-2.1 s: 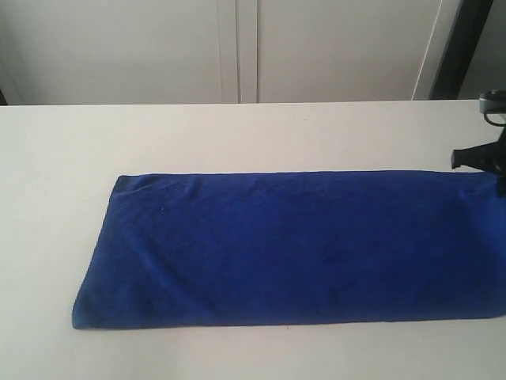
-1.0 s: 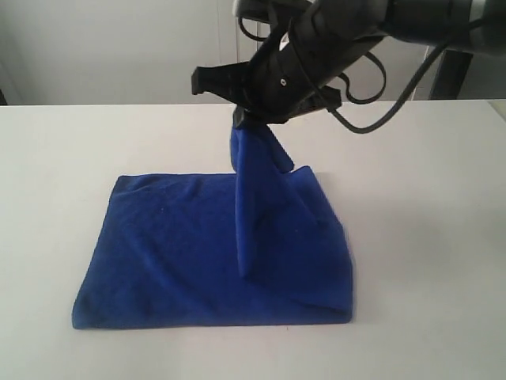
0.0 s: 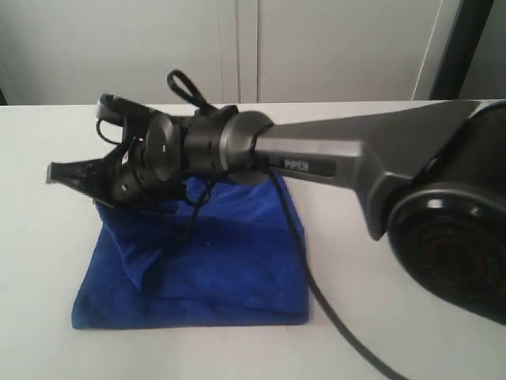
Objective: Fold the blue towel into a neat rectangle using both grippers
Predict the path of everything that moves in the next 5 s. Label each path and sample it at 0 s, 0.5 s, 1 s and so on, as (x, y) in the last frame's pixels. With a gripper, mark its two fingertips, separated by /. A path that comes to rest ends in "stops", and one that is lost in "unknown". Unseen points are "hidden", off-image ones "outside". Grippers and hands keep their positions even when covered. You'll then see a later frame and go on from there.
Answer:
blue towel: (198, 253) (198, 253) (198, 253) (198, 253) (198, 253) (198, 253) (212, 248) (241, 247) (274, 252) (284, 256) (288, 259)
robot's right gripper: (99, 198)/(100, 198) (102, 229)/(121, 231) (87, 210)/(116, 214) (129, 193)/(144, 194) (223, 170)/(223, 170) (252, 170)/(253, 170) (272, 192)/(273, 192) (322, 199)/(322, 199) (356, 226)/(356, 226) (366, 218)/(366, 218) (241, 186)/(241, 186)

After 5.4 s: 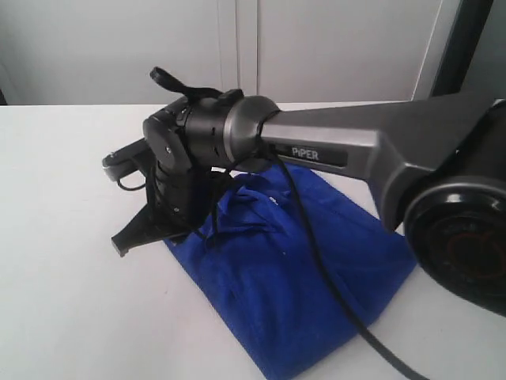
blue towel: (291, 261) (289, 261) (277, 249) (277, 241) (278, 242) (278, 242) (278, 242) (278, 242) (270, 246) (259, 255) (259, 255)
robot's right gripper: (174, 235)/(174, 235) (183, 258)/(183, 258) (182, 223)/(183, 223) (201, 198)/(201, 198) (217, 205)/(217, 205) (232, 195)/(233, 195) (264, 221)/(264, 221) (221, 271)/(221, 271) (201, 291)/(201, 291) (197, 291)/(197, 291) (279, 233)/(279, 233)

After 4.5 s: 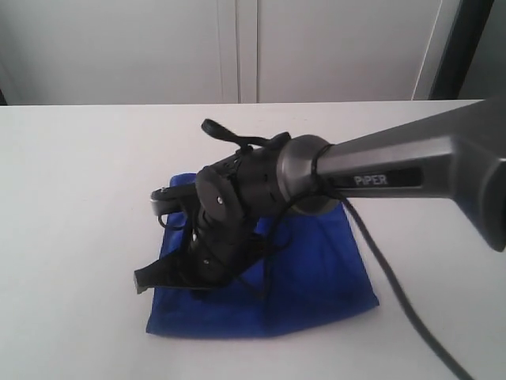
robot's left gripper: outside outside outside (114, 186)/(117, 185) (186, 232)/(189, 232) (192, 242)/(194, 241) (191, 257)/(194, 257) (189, 256)/(192, 257) (185, 245)/(188, 245) (185, 139)/(188, 139) (194, 136)/(197, 136)
robot's right gripper: (197, 291)/(197, 291) (279, 233)/(279, 233) (368, 274)/(368, 274) (379, 293)/(379, 293) (372, 279)/(372, 279) (356, 286)/(356, 286) (363, 313)/(363, 313) (370, 327)/(370, 327) (354, 267)/(354, 267) (324, 198)/(324, 198) (305, 187)/(305, 187)

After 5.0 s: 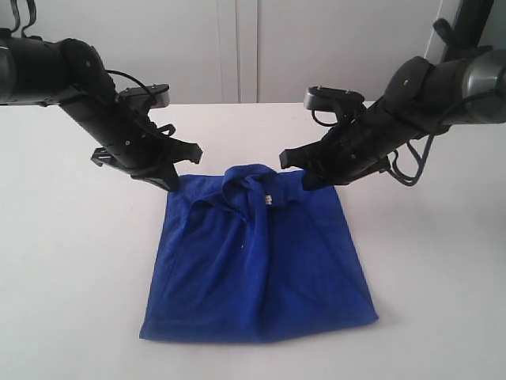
robot's left gripper: (194, 136)/(197, 136) (206, 149)/(209, 149) (206, 152)/(208, 151) (206, 153)/(208, 153) (206, 154)/(208, 153) (206, 154)/(208, 153) (206, 154)/(208, 153) (206, 154)/(209, 153) (244, 157)/(246, 156) (258, 156)/(260, 156) (263, 165)/(274, 165)
robot's right gripper: (305, 187)/(305, 187) (276, 186)/(276, 186) (279, 196)/(292, 199) (272, 200)/(285, 206) (273, 203)/(287, 209) (267, 202)/(280, 211) (273, 205)/(274, 206) (298, 180)/(299, 180) (314, 175)/(315, 175) (326, 174)/(327, 174) (326, 174)/(327, 174)

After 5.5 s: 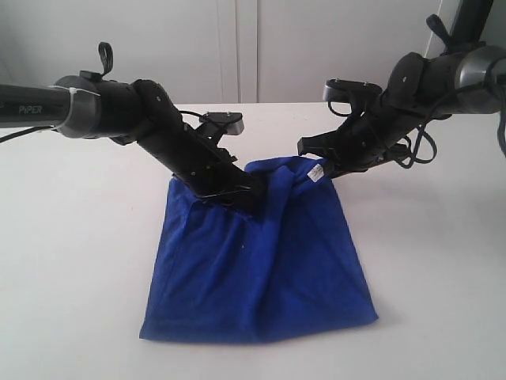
blue towel: (258, 256) (258, 256) (258, 256) (258, 256) (258, 256) (258, 256) (257, 253) (256, 239) (257, 207) (258, 226) (256, 265)
robot's left gripper: (255, 159)/(282, 163) (256, 159)/(282, 164) (261, 160)/(287, 167) (261, 162)/(281, 180) (271, 154)/(288, 177) (276, 163)/(278, 166) (235, 116)/(237, 118) (209, 73)/(212, 75) (152, 42)/(156, 44) (109, 61)/(114, 61) (56, 208)/(58, 209)
robot's right gripper: (326, 174)/(327, 174) (326, 173)/(327, 173) (326, 173)/(327, 173) (326, 173)/(327, 173) (326, 173)/(327, 173) (326, 173)/(327, 173) (326, 168)/(327, 168) (335, 125)/(336, 125) (387, 81)/(389, 81) (444, 153)/(445, 152) (496, 209)/(498, 208)

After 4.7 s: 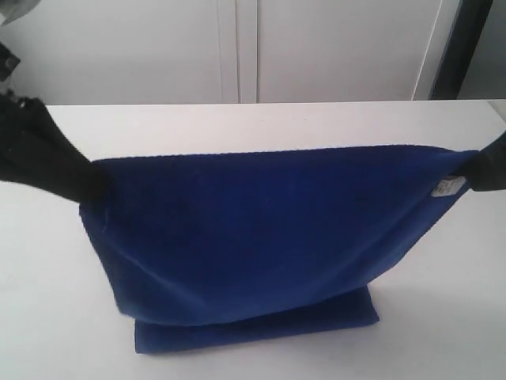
blue towel: (258, 239) (255, 282) (265, 294) (270, 292) (269, 282) (265, 276) (260, 268) (257, 258) (254, 247) (251, 230) (250, 219)
robot's left gripper: (90, 122)/(94, 122) (47, 233)/(50, 234) (58, 236)/(61, 237) (81, 176)/(85, 176) (132, 150)/(136, 149) (160, 129)/(164, 129) (175, 112)/(179, 112) (178, 102)/(182, 102) (172, 100)/(176, 100) (171, 89)/(174, 89) (167, 79)/(171, 78)
robot's right gripper: (471, 175)/(473, 175) outside outside (466, 216)/(467, 215) (407, 182)/(408, 182) (377, 193)/(378, 193) (362, 173)/(363, 173) (340, 155)/(341, 155) (331, 155)/(331, 155) (332, 141)/(333, 142) (321, 127)/(322, 127)

